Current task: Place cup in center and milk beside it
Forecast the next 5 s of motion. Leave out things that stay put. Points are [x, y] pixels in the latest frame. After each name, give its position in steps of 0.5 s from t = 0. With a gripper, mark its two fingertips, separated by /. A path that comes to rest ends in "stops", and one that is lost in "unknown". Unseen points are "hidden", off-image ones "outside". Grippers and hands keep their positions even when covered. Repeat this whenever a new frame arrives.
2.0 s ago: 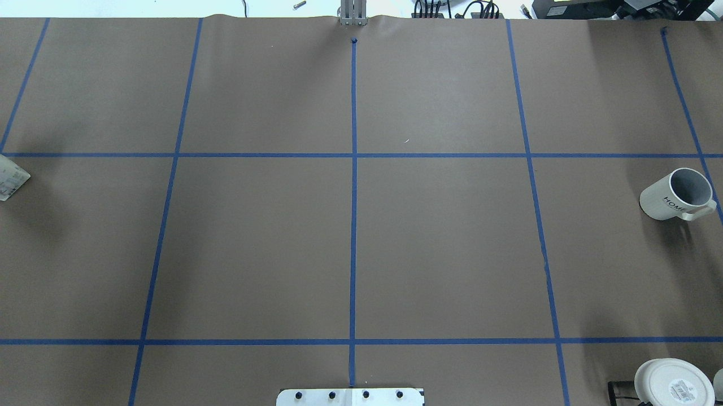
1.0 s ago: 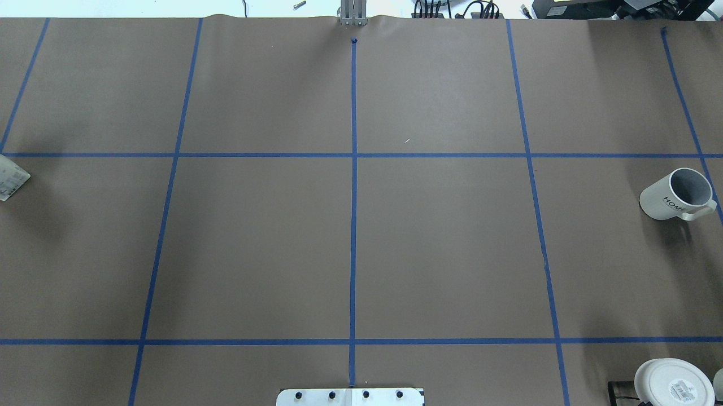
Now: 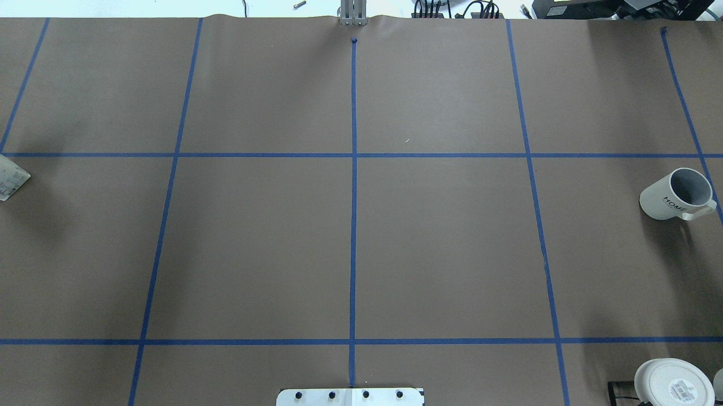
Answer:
white mug: [676, 194] [676, 194] [676, 194] [676, 194] [671, 193] [651, 152] [584, 104] [451, 109] [381, 142] [367, 148] [368, 150]
robot's right gripper: outside [710, 154]/outside [696, 177]/outside [694, 188]/outside [694, 192]/[704, 191] [687, 159]/[688, 159] [616, 73]/[618, 73] [469, 83]/[471, 83] [402, 139]/[404, 139] [384, 142]/[386, 142] [378, 145]/[394, 144]

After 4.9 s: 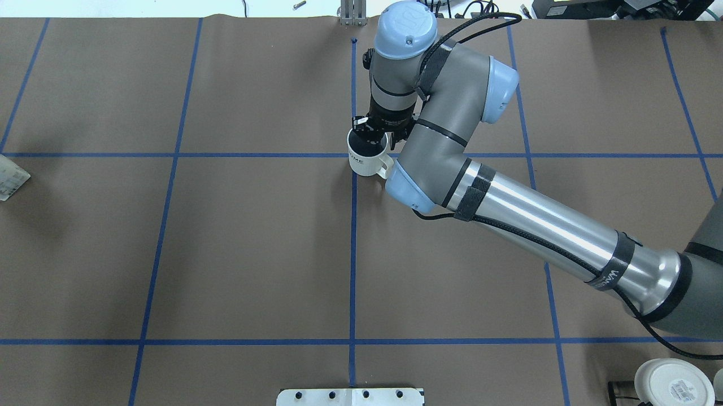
blue and white milk carton: [8, 176] [8, 176] [8, 176] [8, 176] [8, 176] [8, 176] [8, 176] [9, 173] [11, 168] [13, 163] [56, 138]
robot's right gripper: [380, 146]/[391, 145] [381, 113]/[422, 114] [466, 90]/[513, 95] [541, 80]/[588, 82] [547, 82]/[594, 83] [543, 85]/[590, 86] [542, 86]/[589, 86] [541, 88]/[588, 88] [536, 90]/[583, 90] stops

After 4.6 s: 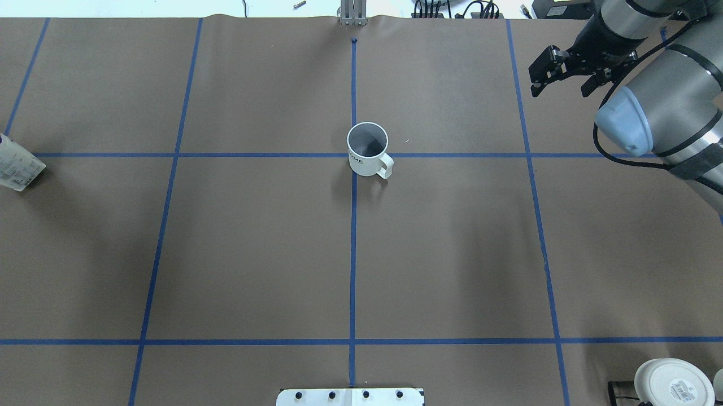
blue and white milk carton: [14, 161] [72, 129] [130, 96] [197, 89] [272, 110] [317, 125] [323, 131] stops
robot's left gripper: outside outside [69, 53]/[90, 57] [189, 74]/[212, 74] [275, 100]/[298, 99] [304, 117]/[325, 116] [308, 125]/[330, 124] [297, 119]/[342, 118] [244, 90]/[292, 85] [73, 84]/[121, 89] outside
robot's right gripper: [535, 93]/[581, 93] [534, 95]/[580, 95] [534, 98]/[580, 97] [538, 101]/[583, 100] [542, 105]/[587, 104] [543, 107]/[589, 106] [543, 107]/[589, 106] [542, 105]/[588, 105] [549, 96]/[594, 94] [593, 88]/[639, 86] [672, 86]/[721, 84]

